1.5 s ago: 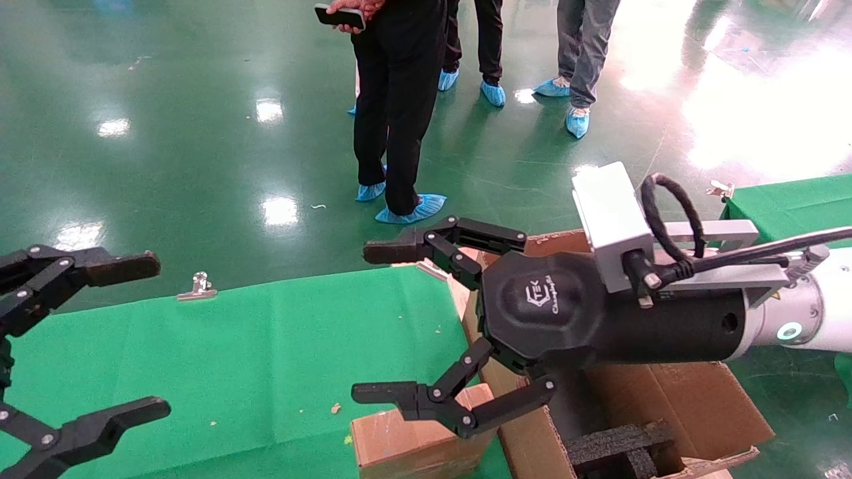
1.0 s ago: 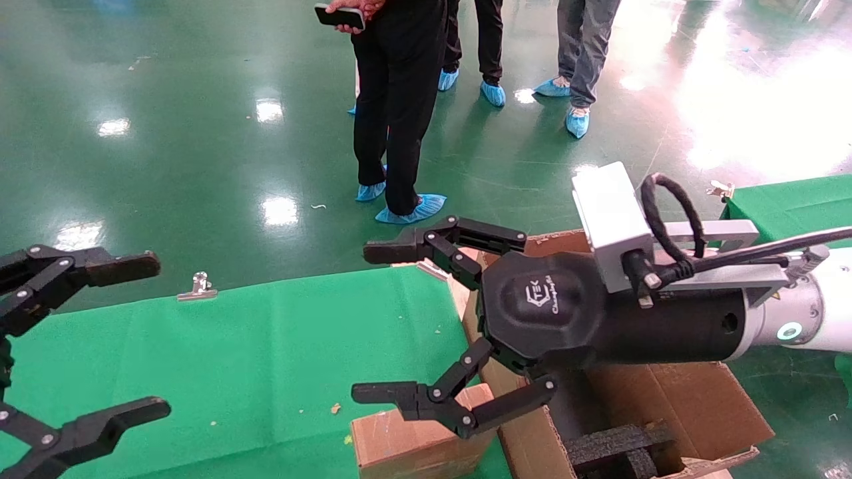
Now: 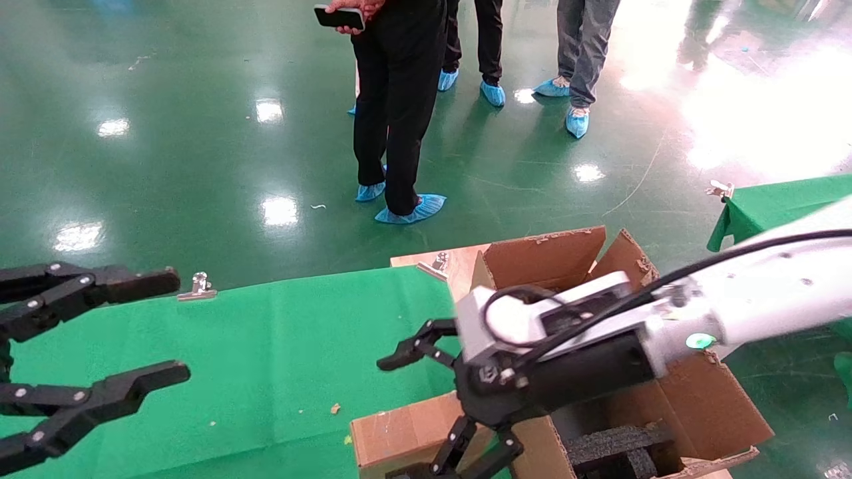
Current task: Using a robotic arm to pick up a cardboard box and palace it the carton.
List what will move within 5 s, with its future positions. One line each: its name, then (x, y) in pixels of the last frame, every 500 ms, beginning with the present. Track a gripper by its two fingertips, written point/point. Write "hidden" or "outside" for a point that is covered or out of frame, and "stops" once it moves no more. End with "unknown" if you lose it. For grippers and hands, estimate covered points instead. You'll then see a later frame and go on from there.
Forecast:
small cardboard box: (423, 440) (423, 440) (423, 440) (423, 440) (424, 441) (425, 442) (427, 440) (402, 358) (411, 247) (550, 229) (632, 277)
robot's left gripper: (63, 414)/(59, 305) (81, 376)/(78, 328) (84, 356)/(84, 345) (84, 361)/(82, 340) (78, 385)/(74, 321) (58, 420)/(54, 301) (47, 434)/(44, 295) stops
robot's right gripper: (388, 465)/(381, 370) (417, 469)/(398, 397) (450, 453)/(420, 392) (452, 450)/(421, 391) (450, 450)/(421, 394) (443, 445)/(423, 405) (432, 433)/(423, 414) (414, 356)/(408, 341) (426, 250)/(422, 236) (545, 220)/(542, 207) (664, 270)/(663, 258)

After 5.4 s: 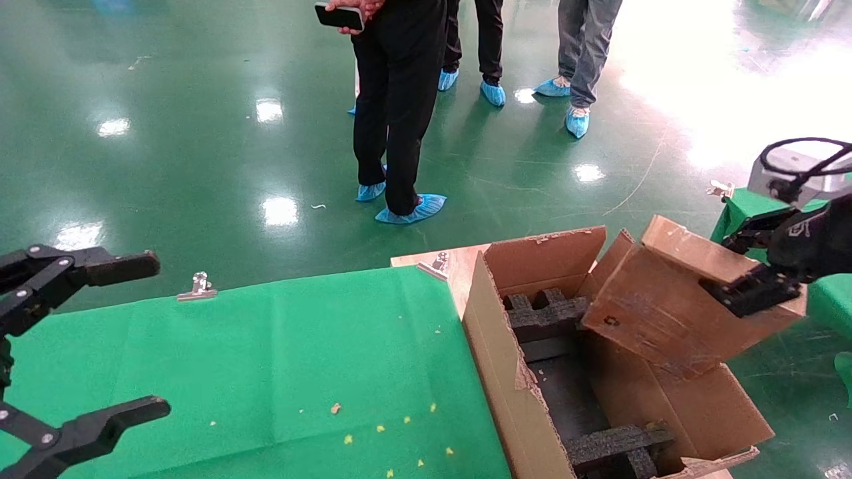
small cardboard box: (688, 298) (664, 319) (662, 327) (662, 335) (666, 341) (661, 335) (652, 340) (644, 350) (638, 358) (632, 365) (630, 370)
robot's right gripper: (684, 283)/(687, 274) (677, 298)/(683, 293) (676, 311)/(683, 306) (675, 316)/(682, 312) (675, 316)/(683, 313) (667, 314)/(675, 312) (655, 320)/(663, 318) (646, 330)/(653, 328) (636, 344)/(644, 342) (628, 357)/(635, 354) (625, 367)/(632, 365)

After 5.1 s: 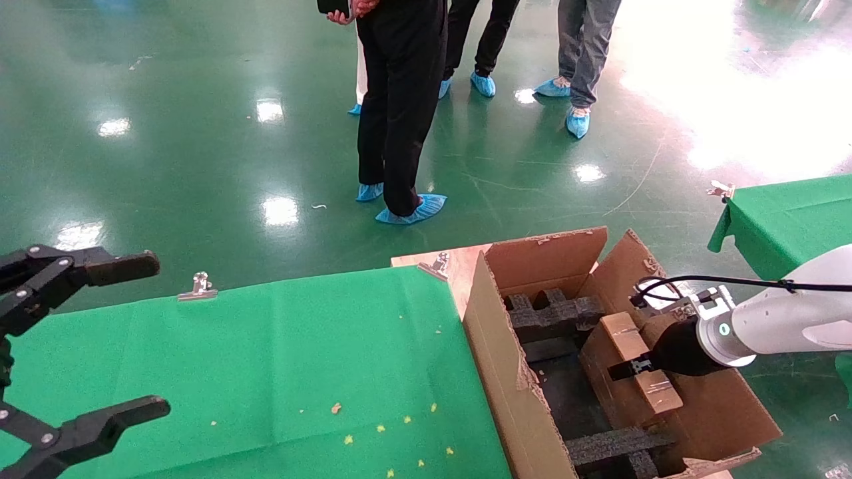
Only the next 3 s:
small cardboard box: (630, 371) (628, 373) (618, 378) (610, 389) stops
robot's right gripper: (625, 368)/(632, 366) (623, 370)/(635, 366) (618, 369)/(642, 360) (605, 334)/(640, 321) (543, 259)/(579, 238) (487, 249)/(520, 219) (438, 267)/(469, 231)

